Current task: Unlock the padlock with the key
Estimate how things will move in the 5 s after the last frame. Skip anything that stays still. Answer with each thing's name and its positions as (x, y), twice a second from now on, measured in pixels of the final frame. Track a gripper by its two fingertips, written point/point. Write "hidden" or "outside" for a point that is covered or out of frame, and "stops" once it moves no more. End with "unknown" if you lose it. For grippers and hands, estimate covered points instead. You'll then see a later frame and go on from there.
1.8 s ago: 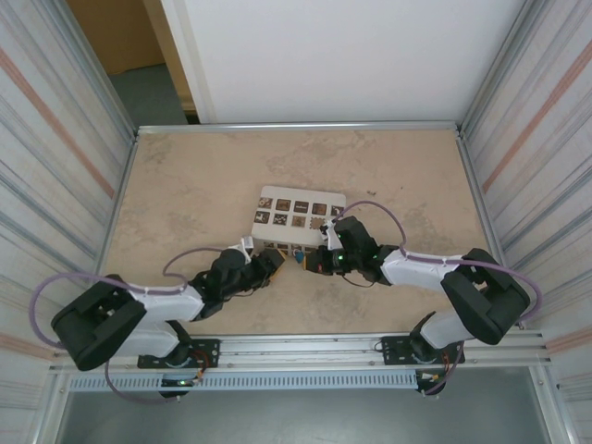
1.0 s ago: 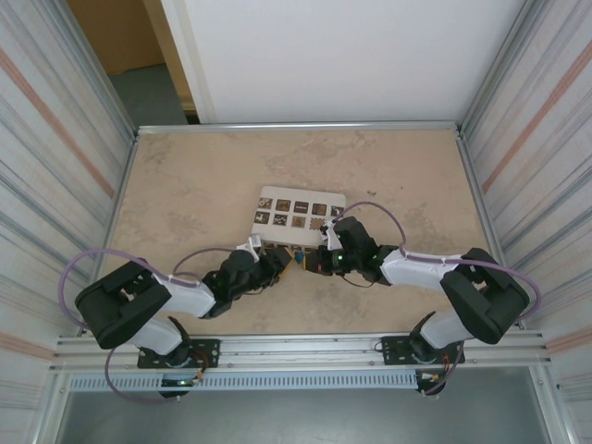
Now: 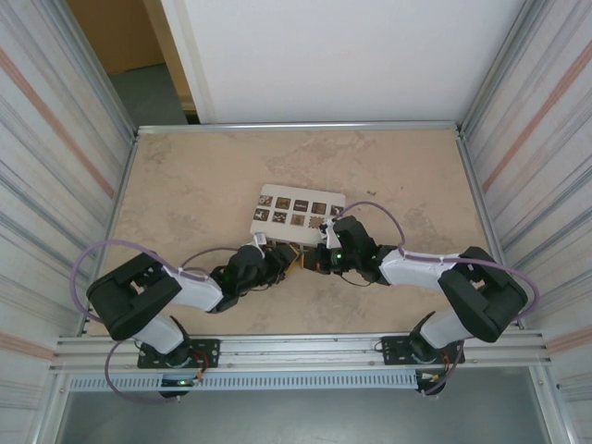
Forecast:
robot's right gripper: (301, 262)/(301, 262) (298, 260)/(298, 260) (298, 255)/(300, 256) (306, 248)/(313, 250) (297, 265)/(310, 252) (307, 274)/(315, 252) (305, 265)/(311, 248) (300, 267)/(303, 256) (300, 265)/(302, 256) stops

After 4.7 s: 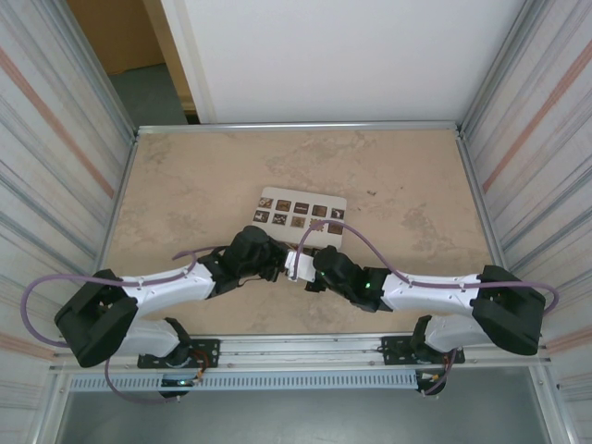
small metal key: hidden hidden hidden hidden hidden hidden hidden (317, 263) (313, 266) (305, 269) (300, 269)
robot's left gripper: (294, 256)/(295, 254) (294, 257)/(295, 255) (293, 256)/(293, 255) (292, 255)/(292, 254) (293, 255)/(293, 254) (302, 259)/(303, 258) (307, 274)/(313, 263) (280, 258)/(293, 245) (248, 248)/(265, 236) (225, 253)/(246, 238) (225, 240)/(242, 222)
robot's right gripper: (299, 259)/(300, 258) (298, 261)/(299, 258) (297, 259)/(298, 259) (296, 258)/(297, 258) (298, 258)/(298, 257) (311, 262)/(311, 262) (317, 263)/(318, 263) (320, 265)/(320, 265) (318, 267)/(320, 266) (322, 261)/(334, 256) (317, 261)/(339, 256)

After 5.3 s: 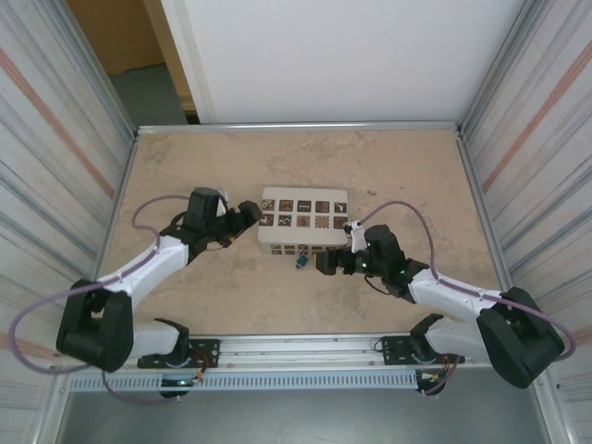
white box with brown pictures: (302, 221) (302, 218) (297, 214) (294, 211) stops
small blue padlock: (302, 260) (302, 254) (302, 248) (302, 244) stops
small metal key: (299, 267) (297, 261) (297, 253) (297, 250) (297, 250) (297, 249) (297, 250) (297, 250) (297, 250) hidden hidden
robot's left gripper: (243, 230)/(261, 215) (252, 234)/(271, 221) (259, 247)/(280, 236) (255, 247)/(277, 236) (255, 222)/(271, 216) (269, 219)/(278, 215) (271, 222)/(280, 218) (272, 226)/(281, 223) stops
robot's right gripper: (315, 257)/(337, 252) (315, 247)/(336, 242) (317, 230)/(337, 226) (317, 223)/(336, 218) (313, 242)/(329, 235) (302, 246)/(317, 240) (300, 246)/(316, 240) (300, 244)/(316, 238) (299, 245)/(313, 239) (295, 241)/(307, 236) (294, 239)/(304, 235)

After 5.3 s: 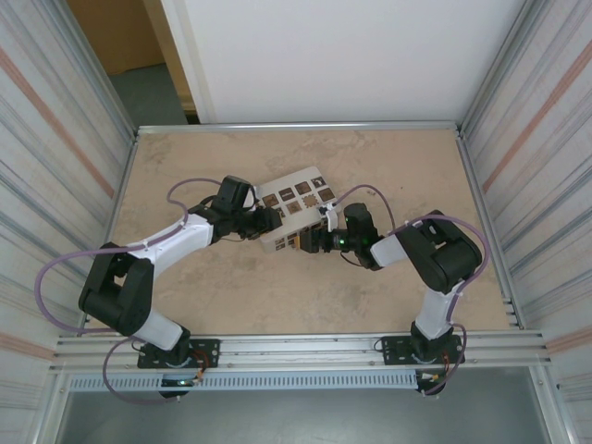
robot's right gripper: (295, 239)/(303, 235) (295, 239)/(302, 235) (297, 243)/(303, 238) (298, 242)/(303, 238) (297, 240)/(304, 236) (299, 238)/(303, 236) (304, 236)/(304, 236) (307, 236)/(307, 236) (307, 229)/(307, 229) (309, 231)/(317, 231) (302, 226)/(311, 226)

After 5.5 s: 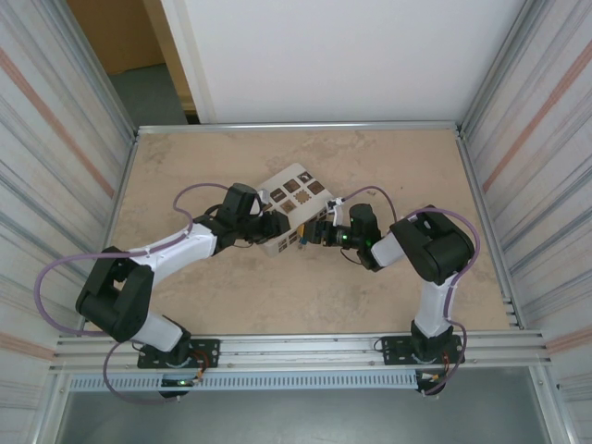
white box with brown pictures: (288, 209) (287, 210) (287, 210) (286, 210) (283, 209) (278, 209) (274, 209) (272, 209) (272, 207) stops
small blue padlock: (302, 240) (302, 241) (303, 242) (305, 241) (303, 238) (300, 235) (298, 232) (296, 229) (299, 226) (308, 222) (317, 217)
small metal key: (301, 247) (301, 249) (302, 250) (305, 250) (302, 246) (299, 244) (295, 240) (293, 237) (297, 233) (305, 229) (313, 225)
robot's left gripper: (282, 232)/(291, 228) (282, 232)/(290, 228) (280, 234)/(288, 230) (279, 234)/(287, 230) (279, 236)/(287, 233) (278, 239)/(287, 235) (277, 239)/(286, 236) (277, 239)/(286, 235) (275, 241)/(284, 237) (274, 242)/(283, 238) (263, 231)/(273, 227)
robot's right gripper: (298, 229)/(306, 229) (298, 232)/(304, 232) (301, 234)/(304, 234) (304, 233)/(304, 233) (304, 230)/(304, 230) (302, 226)/(302, 226) (301, 223)/(301, 223) (301, 217)/(301, 217) (306, 214)/(307, 214) (310, 208)/(311, 209) (319, 206)/(319, 206)

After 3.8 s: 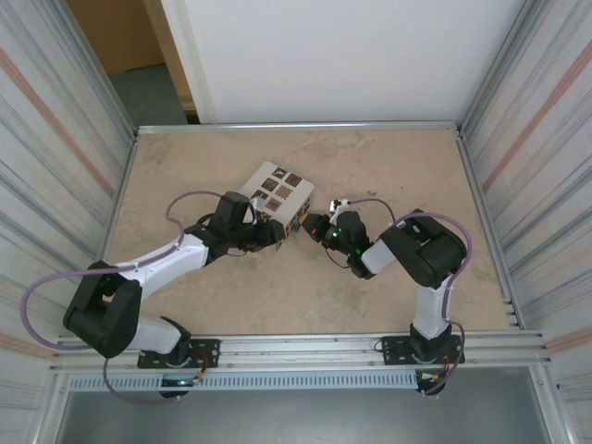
small blue padlock: (296, 228) (305, 223) (313, 219) (323, 220) (339, 241) (348, 261) (342, 271) (335, 277) (332, 280) stops
small metal key: (293, 235) (301, 231) (310, 227) (320, 228) (337, 250) (349, 270) (343, 279) (337, 285) (334, 288) (332, 290) (328, 290)
robot's left gripper: (277, 239)/(285, 235) (275, 242)/(284, 238) (271, 237)/(280, 233) (240, 234)/(256, 228) (214, 243)/(236, 235) (202, 256)/(226, 246) (194, 264)/(221, 255) stops
robot's right gripper: (302, 217)/(302, 217) (310, 210)/(310, 210) (314, 207)/(314, 207) (328, 207)/(328, 207) (344, 228)/(344, 228) (348, 250)/(348, 250) (337, 261)/(337, 261) (331, 268)/(331, 268) (329, 273)/(329, 273) stops

